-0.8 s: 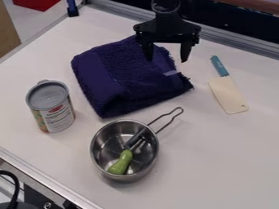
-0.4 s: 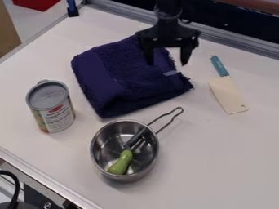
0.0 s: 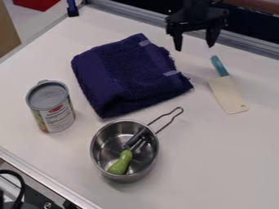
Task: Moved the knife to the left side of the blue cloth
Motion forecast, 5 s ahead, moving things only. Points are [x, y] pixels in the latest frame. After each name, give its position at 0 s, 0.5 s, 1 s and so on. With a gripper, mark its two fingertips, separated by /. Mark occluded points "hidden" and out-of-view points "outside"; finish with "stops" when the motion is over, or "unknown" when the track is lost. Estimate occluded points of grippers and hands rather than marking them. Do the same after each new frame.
toy cleaver with teal handle: [227, 89] [227, 89] [227, 89] [229, 89] [217, 80] [200, 69] [165, 58] [100, 48] [66, 50] [48, 57] [57, 66]
black robot gripper: [178, 51]/[210, 47] [203, 65]/[232, 61] [214, 73]/[238, 68] [219, 73]/[232, 69] [208, 63]/[219, 60] [194, 51]/[205, 49] [164, 41]/[174, 40] [107, 32]/[117, 33] [78, 35]/[87, 36] [61, 41]/[69, 43] [60, 46]/[77, 49]

